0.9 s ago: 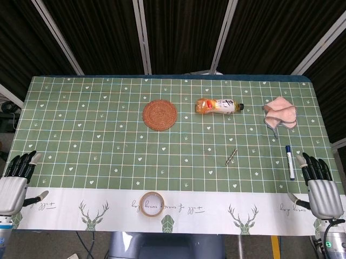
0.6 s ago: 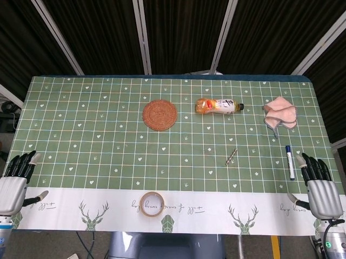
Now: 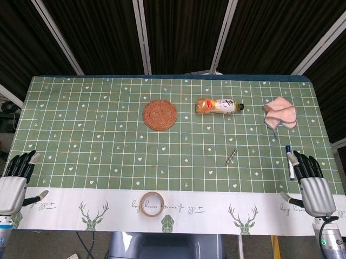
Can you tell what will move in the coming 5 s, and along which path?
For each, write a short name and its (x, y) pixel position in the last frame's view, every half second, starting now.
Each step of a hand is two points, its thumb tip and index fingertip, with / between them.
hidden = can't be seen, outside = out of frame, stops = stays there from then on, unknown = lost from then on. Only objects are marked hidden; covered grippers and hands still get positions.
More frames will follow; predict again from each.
right robot hand: (281, 193)/(288, 154) (257, 178)/(261, 140) (237, 170)/(240, 135) (229, 168)/(232, 134) (229, 164)/(232, 133) (232, 162)/(235, 136) (228, 161)/(231, 134) (223, 158)/(226, 133) (219, 158)/(222, 136) (219, 158)/(222, 140) (219, 161)/(220, 145)

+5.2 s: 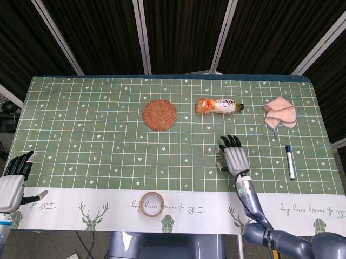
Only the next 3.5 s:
small metal drill bit: (226, 156) (226, 156) (226, 156) (225, 156) (225, 156) (222, 154) (216, 145) (211, 146)
right robot hand: (218, 162)/(218, 147) (218, 161)/(217, 151) (218, 161)/(217, 152) (218, 161)/(217, 154) (217, 160)/(217, 154) (216, 154)/(216, 150) (214, 144)/(214, 141) (211, 145)/(211, 141)

